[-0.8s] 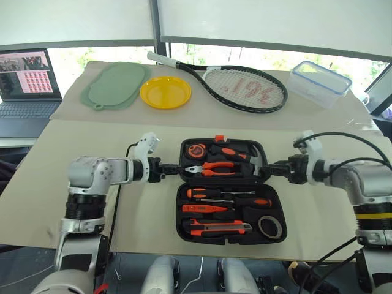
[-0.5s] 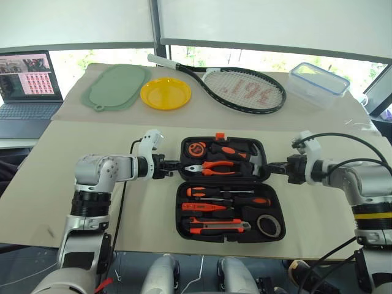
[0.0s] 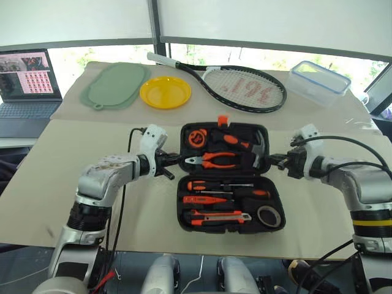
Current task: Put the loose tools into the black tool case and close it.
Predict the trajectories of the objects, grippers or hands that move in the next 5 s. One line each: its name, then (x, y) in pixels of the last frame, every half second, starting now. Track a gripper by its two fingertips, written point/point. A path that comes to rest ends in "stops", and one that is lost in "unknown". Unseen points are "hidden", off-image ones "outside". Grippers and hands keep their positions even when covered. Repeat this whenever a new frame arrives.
black tool case: (228, 179) (225, 175) (218, 183) (218, 183) (218, 183) (219, 180) (219, 169) (220, 170) (217, 184) (214, 195) (217, 195)
left gripper: (183, 156)/(181, 160) (178, 154)/(179, 157) (140, 151)/(159, 163) (167, 156)/(172, 162) (179, 157)/(179, 161) (179, 155)/(179, 159) (176, 148)/(176, 151) (173, 149)/(175, 152) (139, 153)/(156, 165) (112, 157)/(135, 173) (157, 162)/(163, 169)
right gripper: (266, 158)/(267, 161) (268, 160)/(268, 163) (282, 173)/(266, 188) (262, 167)/(258, 174) (256, 164)/(257, 167) (259, 162)/(259, 165) (258, 155)/(258, 158) (263, 157)/(262, 160) (282, 176)/(274, 193) (296, 202)/(286, 228) (262, 221)/(259, 231)

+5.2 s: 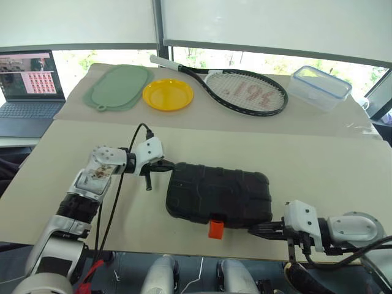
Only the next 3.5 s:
black tool case: (219, 195) (227, 183) (227, 183) (227, 183) (227, 183) (227, 183) (222, 179) (221, 177)
left gripper: (175, 164)/(175, 167) (179, 194)/(179, 195) (203, 178)/(203, 181) (212, 177)/(212, 179) (214, 177)/(213, 179) (215, 177)/(214, 179) (218, 176)/(217, 178) (220, 178)/(219, 180)
right gripper: (248, 229)/(248, 232) (254, 198)/(254, 201) (260, 200)/(260, 203) (260, 203)/(260, 205) (249, 204)/(248, 206) (247, 206)/(246, 208) (244, 197)/(244, 200) (246, 195)/(246, 198)

